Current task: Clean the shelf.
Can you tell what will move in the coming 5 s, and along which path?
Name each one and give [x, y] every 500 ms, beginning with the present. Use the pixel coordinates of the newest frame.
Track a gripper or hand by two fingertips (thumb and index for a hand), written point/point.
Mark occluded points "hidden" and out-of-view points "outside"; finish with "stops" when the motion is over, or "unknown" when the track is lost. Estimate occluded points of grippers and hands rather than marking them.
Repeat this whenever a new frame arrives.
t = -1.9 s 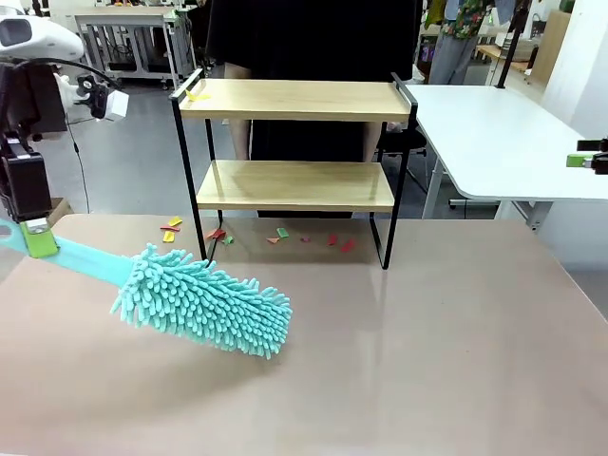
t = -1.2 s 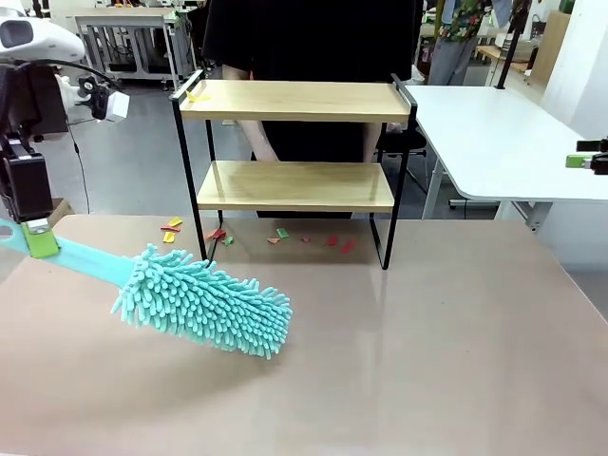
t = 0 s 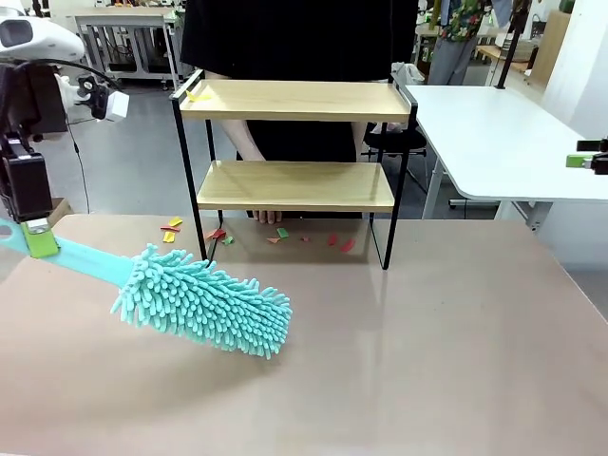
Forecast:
turquoise microfiber duster: [161, 293] [194, 282] [251, 265] [313, 247] [331, 249] [347, 241] [351, 243] [351, 244] [357, 253] [347, 257] [320, 251]
left gripper: [45, 255]/[47, 247] [91, 255]/[94, 248] [177, 257]/[177, 250] [272, 260]/[269, 253] [301, 265]/[297, 260] [338, 267]/[331, 263] [359, 277]/[352, 275] [366, 279]/[358, 278] [381, 300]/[374, 300] [375, 307]/[367, 308] [344, 299]/[335, 299]

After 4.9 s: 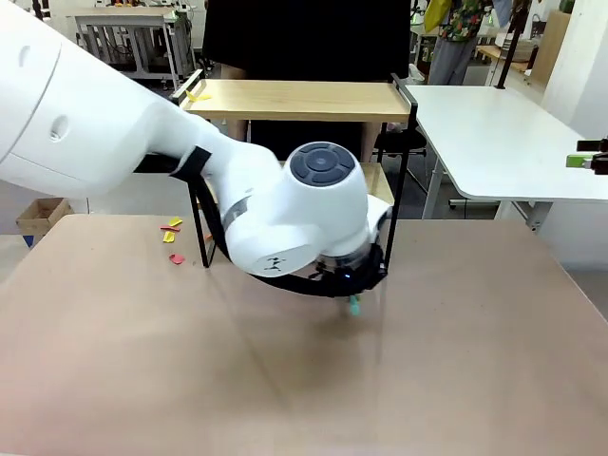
turquoise microfiber duster: [332, 252] [274, 248] [235, 242] [227, 239] [230, 239] [263, 236] [280, 272] [181, 276] [177, 265] [166, 259] [166, 260]
left gripper: [357, 300]/[349, 300] [290, 293]/[281, 293] [240, 284]/[231, 284] [227, 275]/[218, 274] [233, 267]/[225, 264] [243, 261]/[237, 256] [199, 293]/[198, 284] [71, 278]/[73, 271] [50, 255]/[53, 247] [37, 250]/[40, 242] [38, 250]/[41, 242]

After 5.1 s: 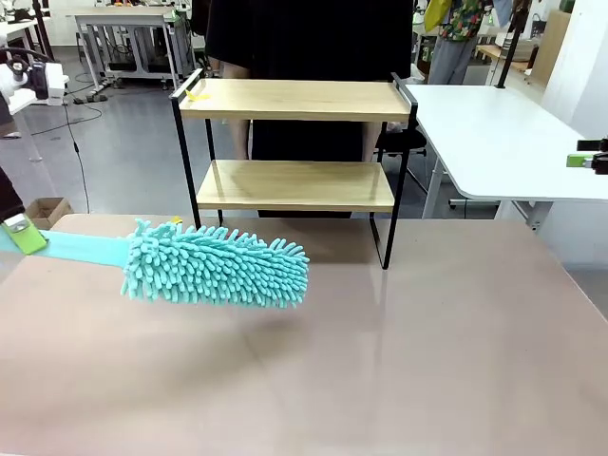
turquoise microfiber duster: [166, 260] [189, 243] [211, 225] [217, 232] [238, 230] [249, 239] [259, 238] [259, 241] stops
left gripper: [38, 250]/[41, 242] [57, 241]/[60, 233] [76, 233]/[79, 224] [81, 239]/[84, 230] [99, 243]/[102, 234] [109, 254]/[112, 244] [125, 254]/[128, 244] stops
right gripper: [567, 161]/[578, 145] [522, 163]/[515, 155] [476, 166]/[453, 165] [471, 177]/[448, 171] [453, 192]/[435, 179] [424, 211]/[410, 186] [400, 222]/[388, 193] [382, 242]/[372, 209] [364, 261]/[357, 224] [351, 257]/[348, 229] [344, 252]/[343, 237]

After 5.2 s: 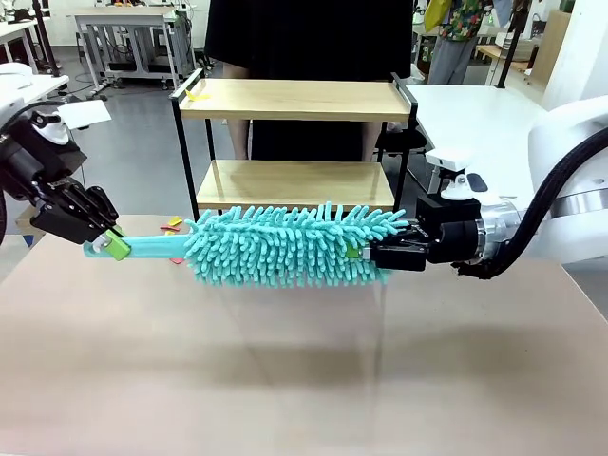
turquoise microfiber duster: [259, 246] [259, 247] [259, 249] [259, 250] [308, 107] [419, 38] [549, 36] [562, 92] [546, 128] stops
left gripper: [124, 256]/[127, 247] [83, 242]/[90, 224] [41, 228]/[53, 200] [0, 214]/[16, 177] [0, 214]/[24, 177] stops
right gripper: [342, 251]/[342, 240] [342, 251]/[342, 240] [342, 251]/[342, 240] [342, 251]/[342, 240] [395, 134]/[396, 124] [493, 72]/[495, 63] [598, 65]/[601, 58] [596, 118]/[598, 112] [572, 142]/[577, 135] stops

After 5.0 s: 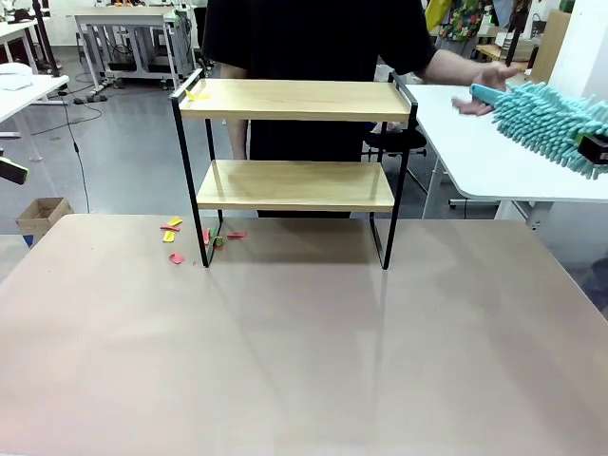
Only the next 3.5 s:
turquoise microfiber duster: [548, 125] [547, 124] [545, 124] [539, 123] [527, 121] [500, 146] hidden hidden
right gripper: [575, 141]/[580, 134] [575, 140]/[580, 133] [570, 129]/[589, 116] outside outside outside outside outside
hand on the right: [518, 69]/[487, 111] [508, 90]/[490, 109] [505, 91]/[487, 112] [496, 92]/[477, 112] [480, 93]/[464, 114] [450, 130]/[434, 146] outside outside

